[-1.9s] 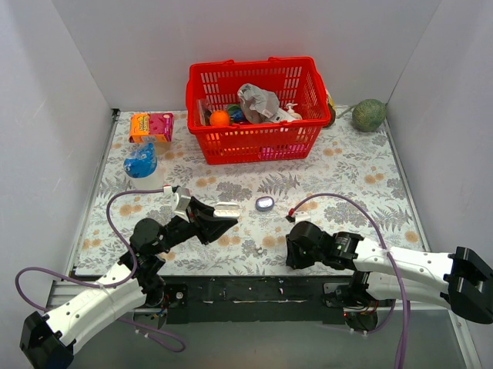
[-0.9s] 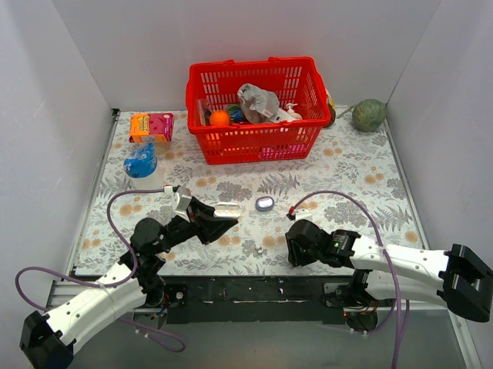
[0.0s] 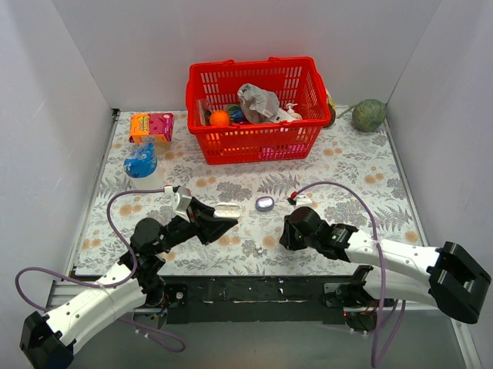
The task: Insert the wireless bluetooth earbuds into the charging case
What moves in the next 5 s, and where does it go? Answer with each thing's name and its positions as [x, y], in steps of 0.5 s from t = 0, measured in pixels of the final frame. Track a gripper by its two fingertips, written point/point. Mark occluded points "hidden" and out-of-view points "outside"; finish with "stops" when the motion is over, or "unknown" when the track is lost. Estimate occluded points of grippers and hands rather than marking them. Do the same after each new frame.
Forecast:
white charging case: [226, 211] [226, 210] [226, 210] [227, 210] [227, 210] [227, 210] [227, 210] [227, 210] [227, 210] [228, 211] [240, 223]
robot's left gripper: [234, 214]/[237, 219] [234, 213]/[237, 218] [234, 213]/[237, 218] [234, 213]/[237, 218] [234, 213]/[237, 218] [235, 213]/[238, 218] [235, 213]/[238, 219] [235, 213]/[238, 219] [235, 213]/[238, 219] [235, 214]/[238, 219] [249, 230]/[249, 236]
robot's right gripper: [282, 240]/[285, 239] [276, 229]/[284, 229] [282, 229]/[293, 228] [274, 231]/[282, 226] [272, 240]/[280, 234] [269, 241]/[277, 235] [269, 243]/[277, 237] [273, 240]/[280, 235] [280, 236]/[284, 234] [288, 235]/[288, 235] [264, 211]/[264, 211]

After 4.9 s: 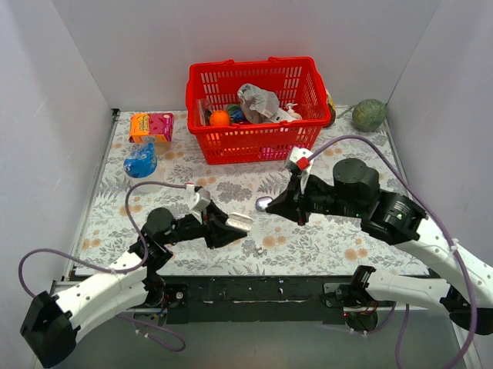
white charging case: [240, 222] [244, 230] [245, 235] [245, 235] [246, 234] [242, 232] [236, 229] stops
robot's left gripper: [246, 226]/[247, 233] [254, 237]/[252, 244] [253, 240]/[251, 247] [254, 239]/[252, 247] [256, 238]/[254, 246] [256, 236]/[255, 243] [244, 231]/[245, 239] [241, 232]/[241, 240] stops
robot's right gripper: [266, 207]/[266, 207] [248, 238]/[248, 238] [241, 229]/[241, 229] [240, 230]/[240, 230] [239, 232]/[242, 227] [249, 216]/[256, 204] [263, 240]/[271, 233] [261, 242]/[269, 237] [259, 246]/[266, 241] [258, 248]/[264, 243] [256, 249]/[257, 248]

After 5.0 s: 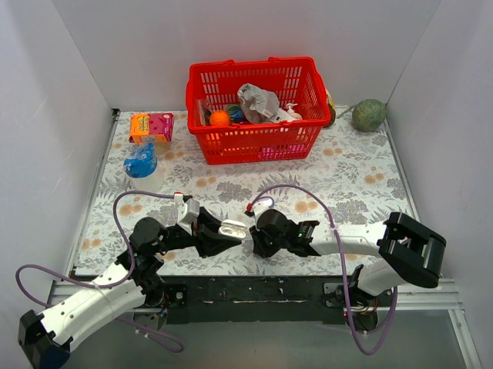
white charging case: [233, 229] [236, 229] [249, 225] [251, 229] [252, 231] [252, 231] [252, 228] stops
white earbud: hidden hidden [270, 228] [264, 231] [259, 234] [257, 235] hidden hidden hidden hidden hidden
robot's left gripper: [241, 233]/[241, 240] [243, 232]/[243, 240] [255, 230]/[256, 237] [261, 236]/[260, 243] [262, 238]/[260, 245] [261, 239]/[259, 246] [262, 235]/[260, 242] [262, 233]/[260, 240] stops
robot's right gripper: [256, 249]/[258, 248] [268, 225]/[268, 225] [273, 228]/[273, 228] [266, 230]/[266, 230] [260, 234]/[260, 234] [259, 236]/[259, 236] [258, 236]/[260, 230] [267, 217]/[271, 209] [261, 207]/[261, 207] [255, 216]/[255, 216] [253, 218]/[253, 218]

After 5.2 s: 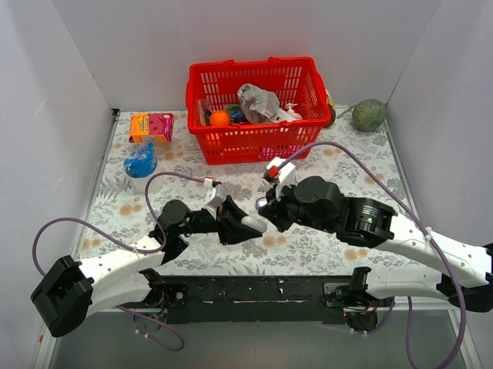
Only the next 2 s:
white charging case: [253, 224] [240, 201] hidden hidden [240, 201]
robot's left gripper: [262, 225]/[262, 232] [241, 206]/[246, 205] [239, 211]/[247, 209] [223, 213]/[240, 207] [202, 200]/[222, 185]
robot's right gripper: [260, 210]/[260, 210] [285, 213]/[285, 213] [280, 214]/[280, 214] [284, 214]/[285, 214] [283, 220]/[288, 217]

